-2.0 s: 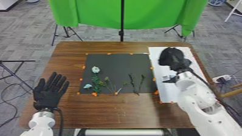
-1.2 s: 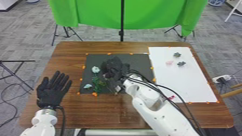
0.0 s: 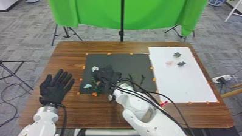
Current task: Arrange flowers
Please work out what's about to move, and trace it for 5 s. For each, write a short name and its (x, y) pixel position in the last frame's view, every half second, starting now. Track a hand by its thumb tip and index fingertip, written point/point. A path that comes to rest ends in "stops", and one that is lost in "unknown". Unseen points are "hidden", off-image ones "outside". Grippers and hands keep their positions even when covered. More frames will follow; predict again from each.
peach flower head: (100, 83) hidden (103, 87) (103, 87) (103, 87) (103, 86) (105, 84) (107, 82) (106, 83) stops
right hand: (99, 84)/(95, 78) (101, 85)/(99, 78) (103, 87)/(100, 81) (104, 87)/(100, 82) (104, 88)/(101, 82) (105, 87)/(102, 82) (107, 84)/(104, 79) (108, 82)/(105, 77) (108, 82)/(105, 75) (108, 81)/(105, 73) (136, 73)/(133, 66)

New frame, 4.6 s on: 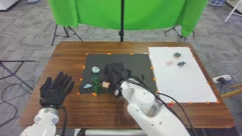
light pink flower head: (169, 63) (169, 63) (169, 63) (169, 63) hidden hidden (118, 85) hidden hidden hidden hidden
left hand: (50, 78)/(61, 73) (47, 79)/(59, 73) (44, 79)/(56, 73) (46, 79)/(58, 73) (47, 79)/(59, 73) (47, 79)/(59, 73) stops
right hand: (108, 81)/(105, 73) (143, 71)/(141, 64) (178, 61)/(177, 55) (171, 65)/(170, 60) (164, 66)/(162, 63) (145, 75)/(143, 71) (123, 85)/(121, 80) (114, 93)/(112, 87) (110, 99)/(107, 94) (107, 104)/(105, 99) (108, 104)/(105, 98)

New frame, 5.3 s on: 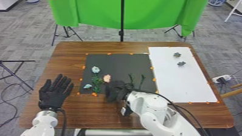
dark blue flower head: (181, 64) (181, 64) (181, 64) (181, 64) (181, 64) hidden hidden hidden hidden hidden (137, 79)
left hand: (49, 80)/(61, 75) (50, 80)/(61, 75) (50, 79)/(62, 74) (49, 79)/(61, 73) (49, 80)/(61, 74) (51, 80)/(63, 74) (51, 80)/(63, 74) (52, 79)/(64, 74) stops
right hand: (109, 100)/(106, 94) (110, 98)/(108, 91) (122, 73)/(119, 65) (181, 55)/(184, 46) (179, 65)/(179, 59) (176, 66)/(175, 62) (163, 62)/(161, 60) (145, 64)/(142, 61) (136, 73)/(134, 70) (137, 76)/(134, 73) (139, 73)/(135, 67)

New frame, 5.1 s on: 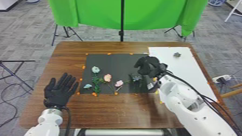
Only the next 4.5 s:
dark gray-green flower head: (177, 55) hidden hidden hidden hidden hidden hidden (146, 81) stops
left hand: (53, 79)/(65, 74) (53, 79)/(65, 73) (55, 78)/(67, 73) (56, 78)/(68, 72) (56, 78)/(68, 73) (56, 79)/(67, 74) (56, 79)/(68, 73) (55, 78)/(66, 73) (49, 73)/(61, 67) (37, 66)/(51, 59)
right hand: (139, 72)/(135, 66) (170, 54)/(169, 45) (175, 60)/(173, 52) (177, 62)/(175, 57) (171, 65)/(169, 61) (155, 73)/(152, 70) (146, 83)/(143, 78) (149, 79)/(146, 71) (157, 61)/(155, 52) (165, 54)/(166, 46)

